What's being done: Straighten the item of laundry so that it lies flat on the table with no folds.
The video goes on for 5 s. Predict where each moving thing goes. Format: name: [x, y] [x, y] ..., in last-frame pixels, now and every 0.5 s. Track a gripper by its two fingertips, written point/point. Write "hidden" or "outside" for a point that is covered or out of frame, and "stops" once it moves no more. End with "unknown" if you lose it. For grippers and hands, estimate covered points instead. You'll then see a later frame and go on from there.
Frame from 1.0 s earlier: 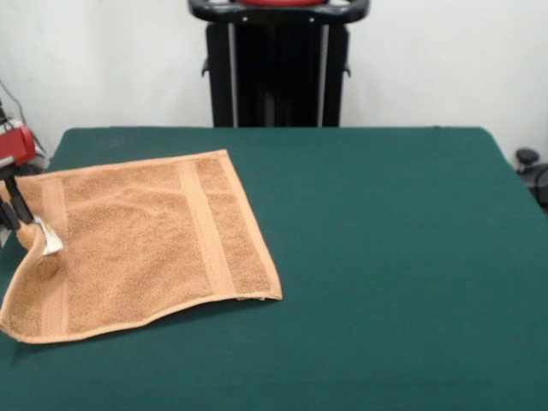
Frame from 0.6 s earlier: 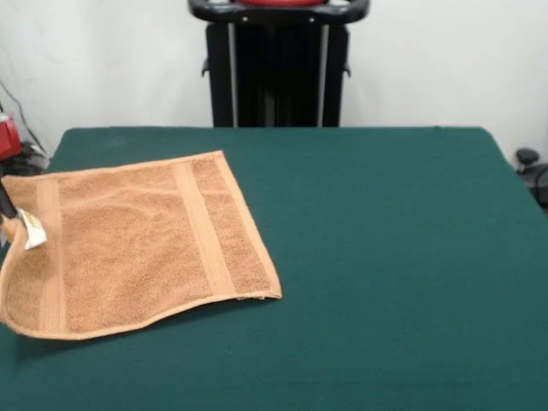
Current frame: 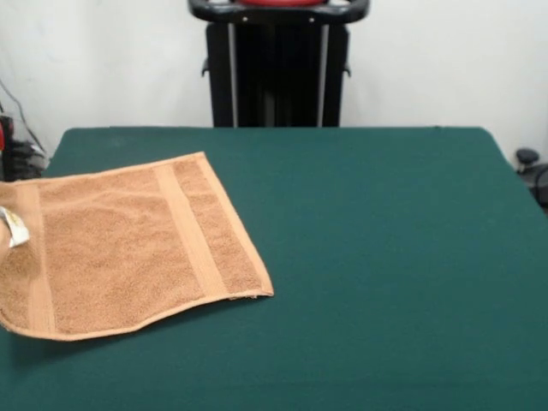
gripper: outside outside outside outside outside [9, 206]/outside [55, 211]/[16, 219] [75, 215]/[37, 223] [106, 228]/[71, 235] [143, 231]/[109, 238] [193, 252]/[162, 260]

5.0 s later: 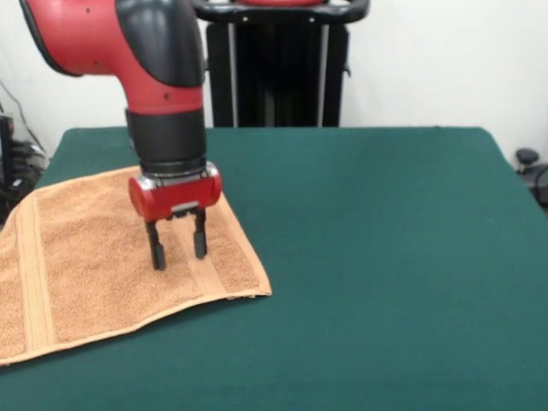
orange towel: [112, 253] [112, 253] [112, 253] [112, 253] [114, 255] [122, 262] [149, 274] stops
gripper: [199, 256]/[169, 265] [201, 263]/[171, 272] [202, 264]/[172, 273] [202, 264]/[173, 274] [205, 267]/[175, 277] [224, 282]/[194, 293] [304, 308]/[273, 319] [369, 310]/[338, 320] [358, 296]/[326, 305] [255, 264]/[219, 267] [200, 261]/[162, 259]

